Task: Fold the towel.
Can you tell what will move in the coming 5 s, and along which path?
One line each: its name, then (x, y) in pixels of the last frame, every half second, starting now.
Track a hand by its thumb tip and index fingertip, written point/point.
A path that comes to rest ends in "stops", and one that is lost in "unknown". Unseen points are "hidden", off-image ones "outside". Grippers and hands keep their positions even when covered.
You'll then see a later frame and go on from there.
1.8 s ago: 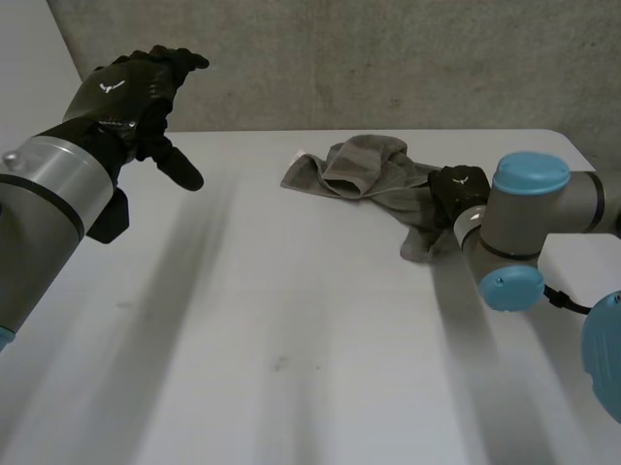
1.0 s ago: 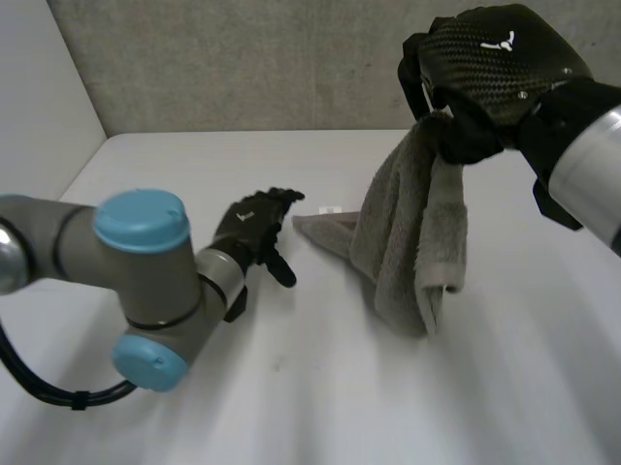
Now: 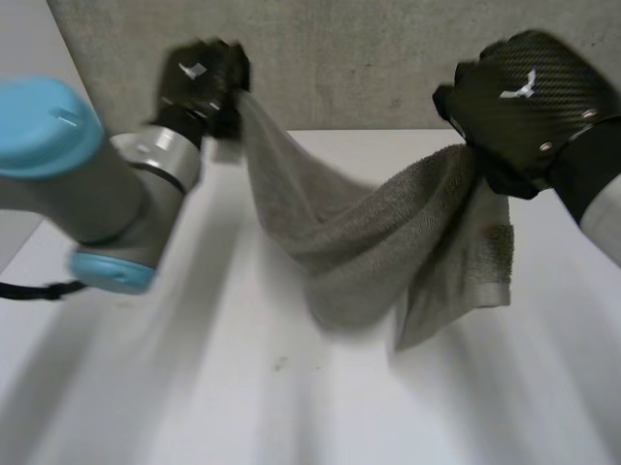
gray towel: (376, 235) (322, 333) (314, 331) (258, 290) (202, 197) (181, 183) (168, 189) (162, 192) (160, 195) (158, 198) (288, 148)
left hand: (234, 118)/(243, 95) (177, 184)/(189, 158) (147, 190)/(167, 169) (119, 145)/(139, 120) outside (85, 12)/(102, 0) (73, 7)/(91, 0) (70, 6)/(90, 0) (74, 9)/(93, 0) (78, 12)/(97, 0) (100, 60)/(121, 37)
right hand: (482, 164)/(458, 136) (416, 377)/(338, 304) (355, 334)/(316, 277) (350, 279)/(334, 257) (424, 21)/(413, 0) (327, 259)/(310, 196) (281, 293)/(277, 240) (256, 303)/(257, 259) (245, 297)/(246, 260) (234, 292)/(235, 262) (419, 115)/(401, 94)

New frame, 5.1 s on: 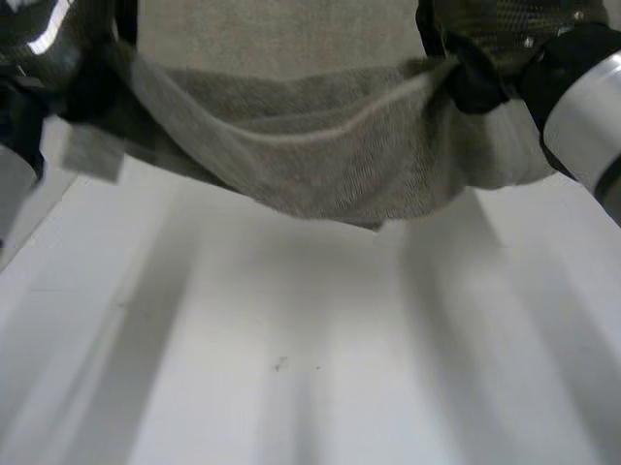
gray towel: (313, 138) (309, 69) (311, 124) (320, 268) (323, 267) (321, 261) (318, 254) (315, 247) (319, 175) (330, 219) (324, 68)
left hand: (105, 70)/(126, 45) (142, 35)/(157, 17) (182, 113)/(193, 96) (198, 266)/(209, 242) (172, 276)/(184, 250) (170, 263)/(183, 237) (168, 249)/(182, 223) (167, 235)/(180, 210) (89, 99)/(110, 73) (170, 157)/(183, 136) (140, 87)/(152, 57)
right hand: (456, 79)/(435, 60) (434, 52)/(418, 30) (404, 127)/(388, 101) (404, 260)/(383, 227) (465, 250)/(446, 205) (457, 231)/(438, 194) (449, 212)/(430, 182) (441, 193)/(421, 171) (591, 85)/(582, 53) (480, 161)/(463, 137) (494, 104)/(478, 71)

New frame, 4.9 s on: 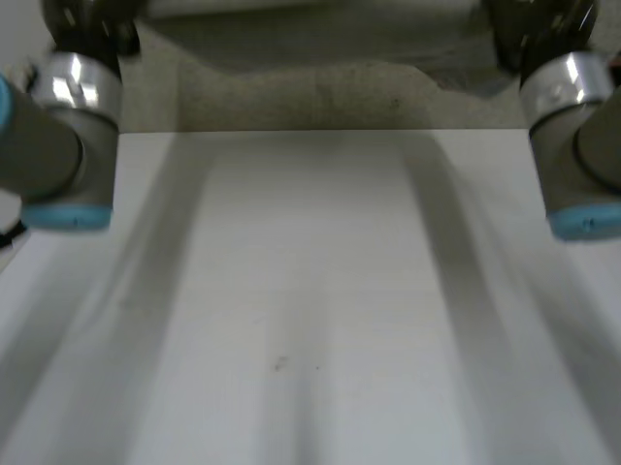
gray towel: (325, 27) (320, 232) (320, 235) (320, 234) (319, 231) (323, 258) (333, 292) (330, 269) (324, 259) (317, 260) (311, 259)
left hand: (131, 39)/(143, 8) (178, 278)/(190, 255) (166, 272)/(180, 249) (165, 271)/(178, 248) (164, 269)/(178, 247) (158, 309)/(176, 286) (160, 325)/(178, 301) (178, 243)/(196, 210) (173, 212)/(199, 156) (174, 214)/(203, 156) (160, 220)/(203, 157)
right hand: (507, 59)/(492, 23) (441, 284)/(420, 261) (463, 294)/(451, 267) (468, 294)/(455, 267) (471, 285)/(457, 259) (512, 310)/(488, 285) (534, 309)/(504, 284) (469, 220)/(448, 183) (465, 196)/(442, 132) (464, 248)/(436, 179) (461, 269)/(430, 200)

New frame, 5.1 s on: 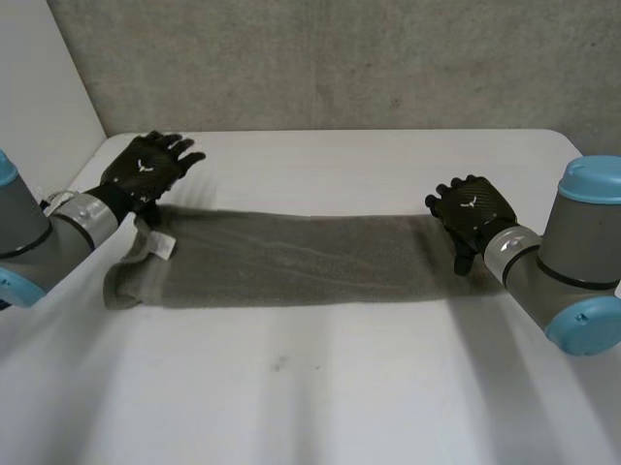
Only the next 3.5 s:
gray towel: (310, 259) (309, 260) (307, 262) (306, 264) (332, 267) (359, 270) (373, 273) (337, 274)
left hand: (156, 221)/(202, 156) (157, 233)/(198, 164) (157, 245)/(193, 172) (157, 257)/(189, 180) (171, 270)/(201, 185) (184, 284)/(213, 191) (195, 289)/(221, 190) (194, 264)/(217, 166)
right hand: (461, 270)/(430, 201) (466, 275)/(436, 207) (471, 280)/(441, 212) (475, 285)/(447, 218) (465, 253)/(438, 197) (455, 222)/(429, 176) (423, 212)/(395, 171) (301, 288)/(259, 232)

